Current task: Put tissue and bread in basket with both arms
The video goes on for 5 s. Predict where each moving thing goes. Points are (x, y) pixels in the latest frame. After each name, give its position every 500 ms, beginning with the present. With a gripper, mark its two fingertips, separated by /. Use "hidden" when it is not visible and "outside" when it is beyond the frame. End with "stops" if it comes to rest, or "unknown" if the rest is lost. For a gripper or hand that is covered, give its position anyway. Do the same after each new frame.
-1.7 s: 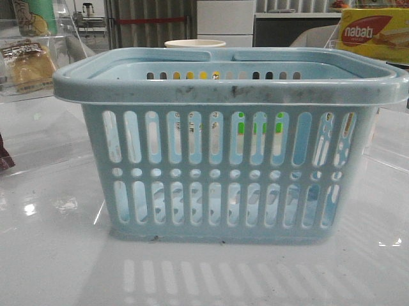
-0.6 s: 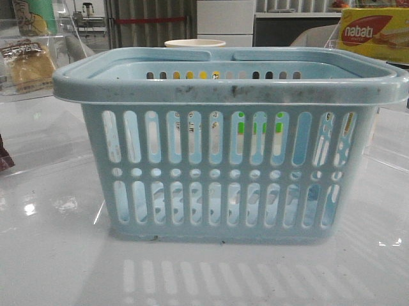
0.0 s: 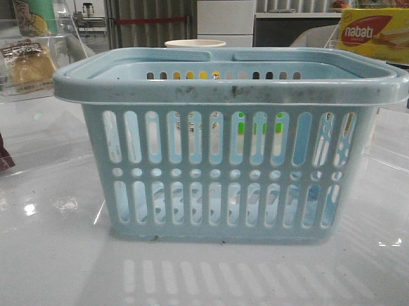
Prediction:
black tissue pack: hidden hidden hidden hidden hidden hidden hidden hidden (260, 118) (286, 188) (285, 188)
right gripper: outside outside outside outside outside outside outside outside (242, 85)/(273, 85) (231, 57)/(283, 61) outside

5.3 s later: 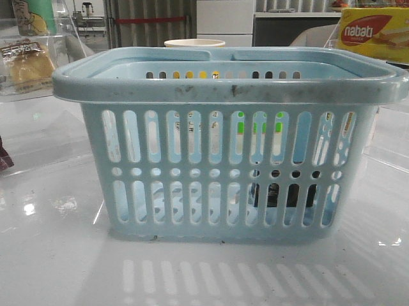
bread in clear wrapper: (28, 66) (28, 66) (28, 66) (29, 65) (29, 45) (43, 3) (157, 10) (213, 90) (203, 117) (191, 141) (181, 161)
left gripper: outside outside (35, 65)/(1, 64) (40, 74)/(16, 70) (27, 53)/(14, 47) outside outside (190, 105)/(198, 97) outside outside outside

